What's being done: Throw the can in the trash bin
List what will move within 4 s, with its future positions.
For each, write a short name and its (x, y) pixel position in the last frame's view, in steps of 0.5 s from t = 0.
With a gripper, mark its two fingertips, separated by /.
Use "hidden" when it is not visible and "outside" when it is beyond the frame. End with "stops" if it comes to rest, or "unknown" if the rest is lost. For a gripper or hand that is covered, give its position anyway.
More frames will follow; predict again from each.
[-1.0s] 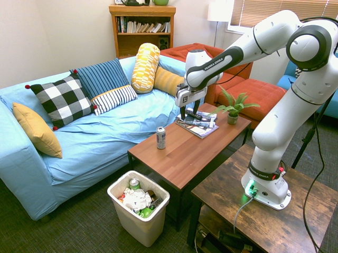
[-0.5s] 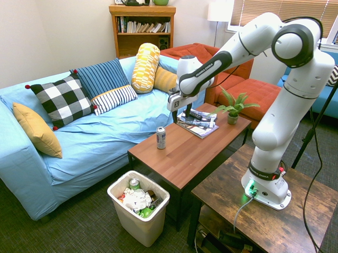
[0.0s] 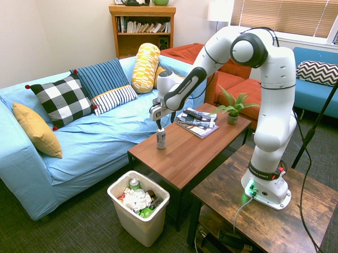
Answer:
silver drink can: (161, 138) (161, 138) (161, 138) (160, 139) (154, 141) (148, 150) (145, 175) (145, 180) (144, 180)
robot gripper: (161, 129)/(172, 123) (158, 135)/(170, 129) (159, 139)/(170, 133) (156, 140)/(167, 134) (151, 143)/(160, 138) (146, 153)/(152, 148) (144, 181)/(148, 173) (144, 186)/(147, 177) (142, 186)/(146, 177)

